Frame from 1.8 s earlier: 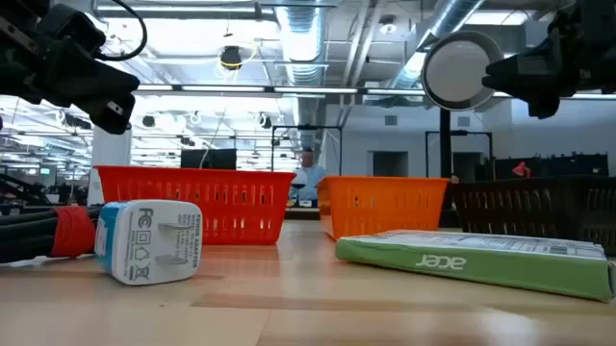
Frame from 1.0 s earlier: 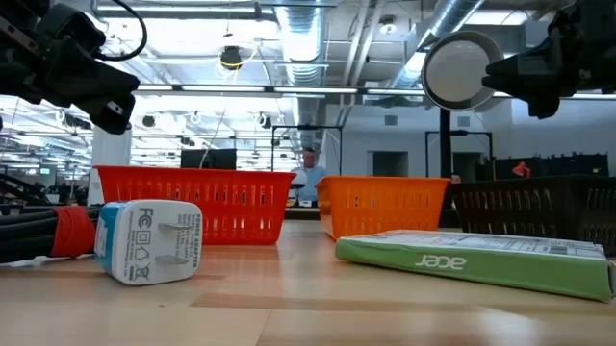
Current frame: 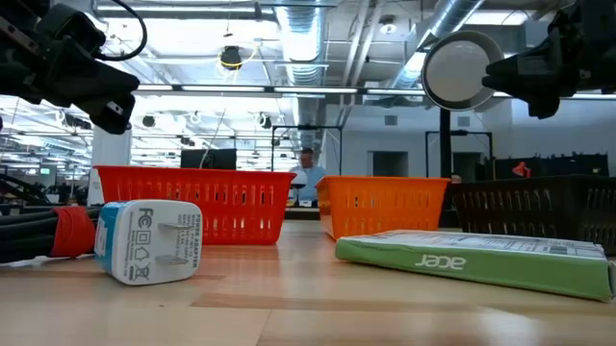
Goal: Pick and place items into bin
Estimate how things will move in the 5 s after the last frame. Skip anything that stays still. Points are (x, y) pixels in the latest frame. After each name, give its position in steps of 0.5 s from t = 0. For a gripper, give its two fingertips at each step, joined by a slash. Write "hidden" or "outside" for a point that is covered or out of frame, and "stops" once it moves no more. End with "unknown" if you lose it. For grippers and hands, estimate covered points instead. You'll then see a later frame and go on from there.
robot's left gripper: (136, 86)/(136, 86) (136, 86)/(136, 86) (136, 86)/(136, 86) (136, 86)/(136, 86) (136, 85)/(136, 85) (142, 82)/(142, 82) outside (154, 24)/(151, 22) (186, 19)/(153, 5) (28, 65)/outside (11, 128)/outside

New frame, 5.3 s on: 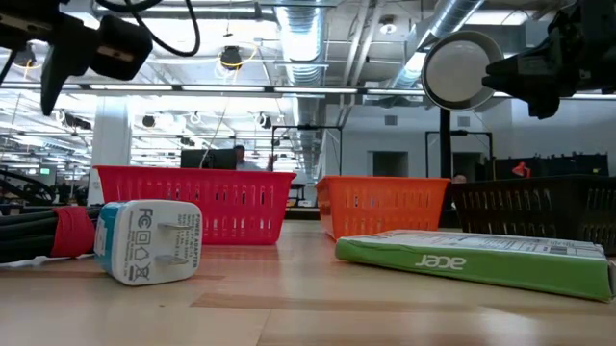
robot's left gripper: (48, 112)/outside (46, 130)/outside outside outside (18, 140)/outside outside (11, 231)/outside (8, 226)/outside outside outside (21, 230)/outside

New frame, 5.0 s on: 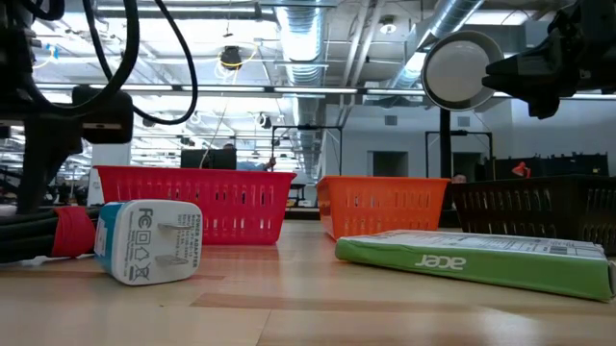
pale pink box: (3, 223) (8, 223) (20, 198) (73, 73) (143, 126) (214, 179) hidden hidden hidden hidden hidden
red plastic basket: (195, 205) (195, 205) (195, 205) (195, 205) (195, 205) (195, 205) (195, 205) (196, 205) (212, 205) (225, 206) (229, 206)
robot's left gripper: (21, 230)/outside (35, 228)/outside (24, 246)/outside (105, 86)/(55, 74) (226, 119)/(203, 125) (232, 178)/(190, 190) (244, 220)/(202, 233) (258, 212)/(218, 227) (287, 197)/(248, 217) (285, 198)/(243, 219) (314, 163)/(272, 193)

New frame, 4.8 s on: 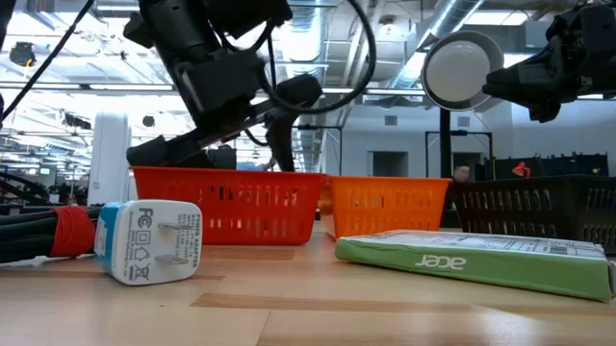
robot's left gripper: (295, 191)/(248, 217) (295, 140)/(259, 166) (214, 85)/(190, 96) (171, 11)/(163, 4) (164, 63)/(155, 67) (152, 80)/(140, 85) (164, 66)/(157, 67) (165, 65)/(159, 65) (167, 63)/(163, 60) stops
robot's right gripper: (487, 80)/(483, 89) (487, 80)/(483, 89) (487, 81)/(483, 90) outside outside outside outside outside outside outside outside

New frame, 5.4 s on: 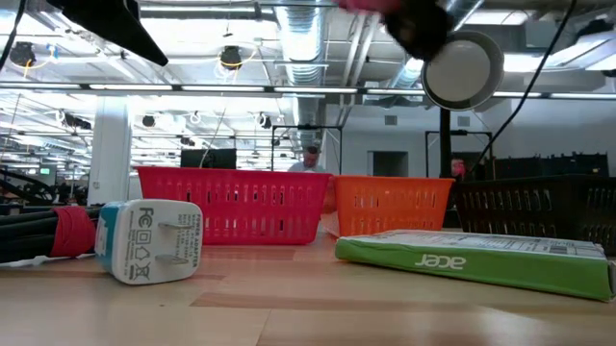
small red block: (368, 1) (274, 109) (252, 153) (260, 155) hidden hidden hidden hidden hidden hidden hidden
red plastic basket: (233, 206) (233, 206) (233, 206) (233, 206) (240, 201) (244, 206) (219, 205) (204, 205) stops
orange plastic basket: (386, 209) (386, 209) (386, 209) (386, 209) (389, 209) (387, 207) (367, 207) (354, 207) stops
robot's left gripper: (167, 63)/(162, 61) (166, 64)/(160, 62) (166, 64)/(160, 62) (166, 65)/(160, 61) (165, 65)/(160, 62) (165, 65)/(159, 62) (165, 65)/(159, 62) (157, 72)/(144, 65) (171, 4)/outside outside (147, 61)/outside
robot's right gripper: outside (250, 96)/(260, 117) (230, 149)/(248, 164) (239, 157)/(263, 171) (226, 202)/(253, 215) (203, 190)/(234, 208) (201, 179)/(227, 202) (154, 70)/(175, 106) outside outside outside

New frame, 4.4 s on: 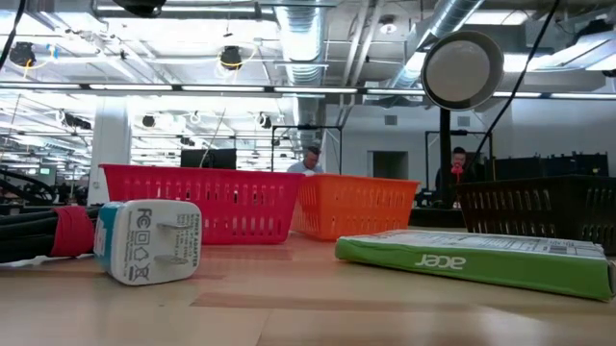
white and blue power adapter: (149, 241) (149, 241) (149, 241) (149, 241) (149, 241) (149, 241) (149, 241) (143, 243) (184, 136) (212, 101) (226, 118)
robot's left gripper: outside (147, 37)/outside (173, 147)/(18, 155) (206, 165)/(75, 167) (209, 184)/(73, 189) (200, 211)/(65, 218) (205, 232)/(84, 246) (184, 262)/(79, 280) (210, 179)/(145, 182) (235, 90)/(210, 93) (230, 127)/(210, 127)

